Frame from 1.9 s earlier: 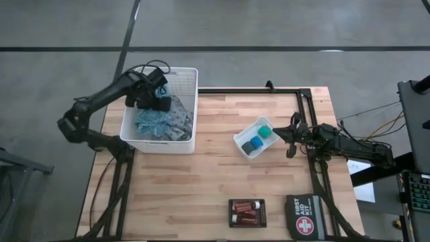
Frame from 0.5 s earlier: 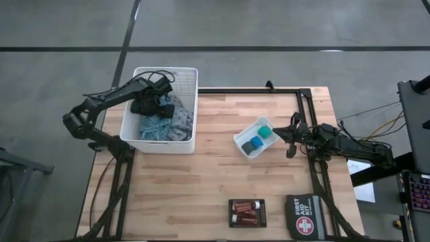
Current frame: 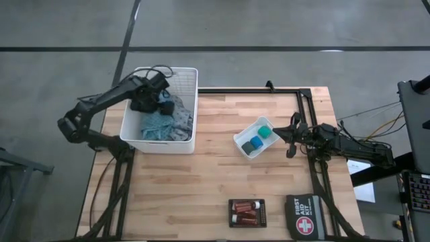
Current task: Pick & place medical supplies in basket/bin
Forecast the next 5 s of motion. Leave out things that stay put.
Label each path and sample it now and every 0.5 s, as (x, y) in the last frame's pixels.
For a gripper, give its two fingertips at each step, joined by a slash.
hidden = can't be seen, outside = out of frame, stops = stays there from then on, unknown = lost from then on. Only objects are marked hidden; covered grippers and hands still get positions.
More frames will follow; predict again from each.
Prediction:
blue patterned hospital gown: (157, 118) (148, 119) stops
robot's left gripper: (151, 112)/(163, 115) (148, 95)/(158, 97) (165, 97)/(169, 106) (178, 129)/(178, 133) (170, 167)/(169, 169) (157, 183)/(156, 185) (161, 184)/(160, 185) (154, 193)/(154, 193) (148, 193)/(148, 193) (143, 191)/(143, 191) (139, 196)/(139, 196)

